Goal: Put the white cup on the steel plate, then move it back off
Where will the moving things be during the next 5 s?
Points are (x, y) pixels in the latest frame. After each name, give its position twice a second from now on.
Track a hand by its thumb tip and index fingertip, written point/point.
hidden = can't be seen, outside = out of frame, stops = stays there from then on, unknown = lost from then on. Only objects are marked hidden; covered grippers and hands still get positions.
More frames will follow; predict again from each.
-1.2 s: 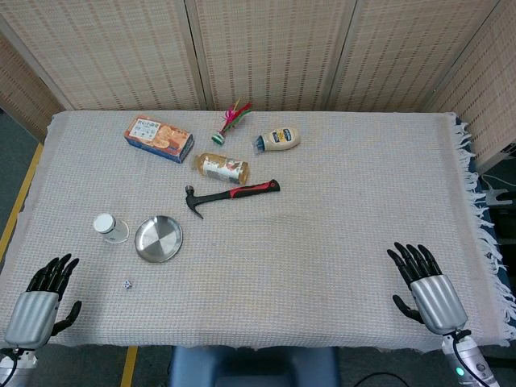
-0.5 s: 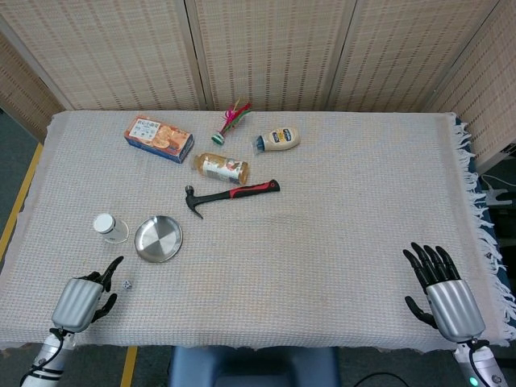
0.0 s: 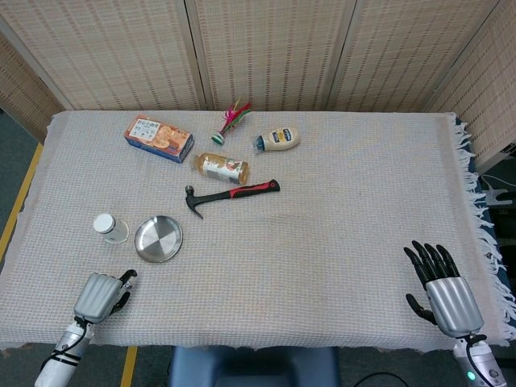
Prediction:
small white die: (127, 285) (127, 285) (128, 284) (135, 269) (155, 242) (159, 239) (159, 239) (159, 239) (159, 239) hidden hidden
white paper cup: (111, 228) (111, 228) (111, 228) (111, 228) (111, 228) (111, 228) (111, 228) (111, 228) (114, 228) (144, 234) (156, 235)
left robot hand: (128, 293)/(135, 275) (125, 292)/(131, 278) (127, 289)/(131, 278) (134, 274)/(137, 263) (151, 247)/(155, 231) (138, 243)/(145, 211) (109, 238)/(112, 200) (106, 236)/(110, 207) (110, 234)/(113, 211) (137, 241)/(141, 218) (153, 243)/(157, 221)

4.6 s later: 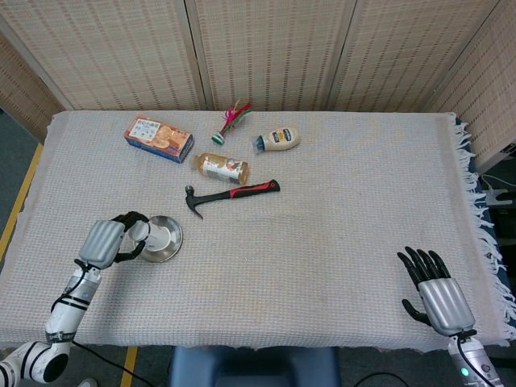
white paper cup: (151, 235) (157, 235) (149, 230) (148, 234) (145, 234) (144, 233) (145, 235) (143, 234) (124, 233) (99, 234) (98, 234)
left robot hand: (143, 243)/(148, 220) (155, 244)/(160, 221) (146, 238)/(150, 216) (146, 242)/(149, 219) (144, 242)/(147, 220) (143, 241)/(147, 220) (144, 242)/(148, 221) (141, 241)/(145, 220) (122, 240)/(125, 218) (97, 243)/(97, 214) (88, 255)/(82, 215)

